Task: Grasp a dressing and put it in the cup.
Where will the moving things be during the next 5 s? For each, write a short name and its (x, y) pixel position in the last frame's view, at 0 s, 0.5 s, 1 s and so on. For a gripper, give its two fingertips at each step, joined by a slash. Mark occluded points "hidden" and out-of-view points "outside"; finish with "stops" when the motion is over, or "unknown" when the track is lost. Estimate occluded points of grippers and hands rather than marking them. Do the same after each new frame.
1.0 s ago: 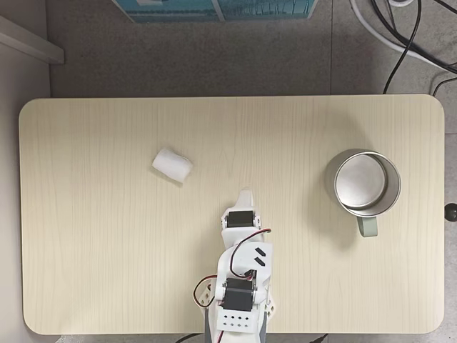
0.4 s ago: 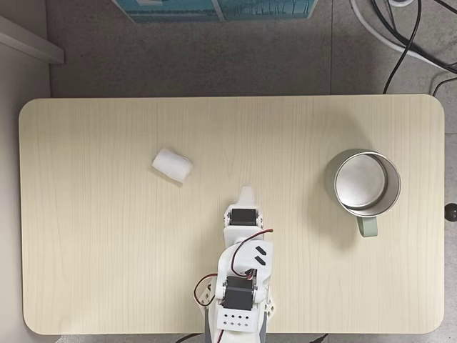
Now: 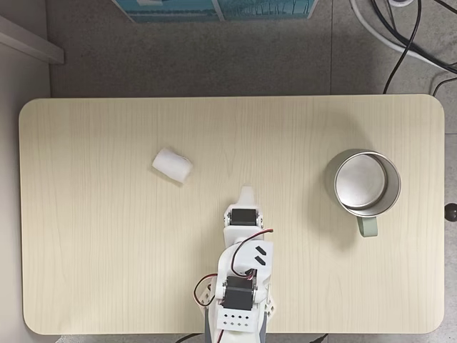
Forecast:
white gauze roll: (172, 165) (172, 165) (172, 165) (172, 165) (172, 165) (172, 165) hidden hidden hidden hidden (371, 182)
white robot gripper: (247, 186)/(247, 189) (241, 186)/(241, 192) (214, 164)/(222, 199) (196, 150)/(201, 192) (177, 136)/(181, 184) (167, 132)/(169, 179) (170, 143)/(169, 177) (173, 153)/(169, 176) (207, 162)/(201, 177) (288, 168)/(281, 181) (353, 172)/(344, 185)

